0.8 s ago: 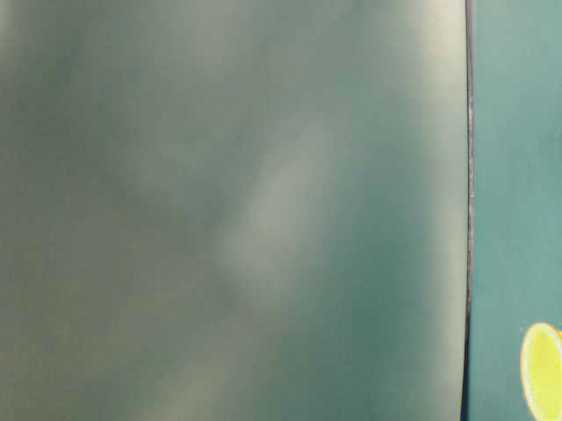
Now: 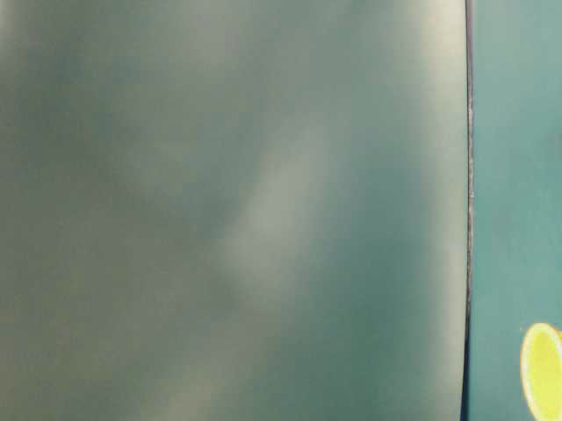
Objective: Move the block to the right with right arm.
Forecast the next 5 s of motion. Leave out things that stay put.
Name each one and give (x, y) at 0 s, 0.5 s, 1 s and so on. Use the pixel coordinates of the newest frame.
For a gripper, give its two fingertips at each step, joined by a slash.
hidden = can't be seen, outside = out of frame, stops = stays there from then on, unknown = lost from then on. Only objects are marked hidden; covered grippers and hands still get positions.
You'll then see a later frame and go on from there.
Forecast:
orange block: hidden hidden hidden hidden hidden hidden hidden hidden (493, 53) (447, 28) hidden
black robot gripper: outside (289, 43)/(299, 32) (347, 43)/(354, 41) (444, 42)/(447, 57) (541, 42)/(540, 72) outside outside outside (507, 56)/(485, 68) (466, 46)/(446, 59) outside

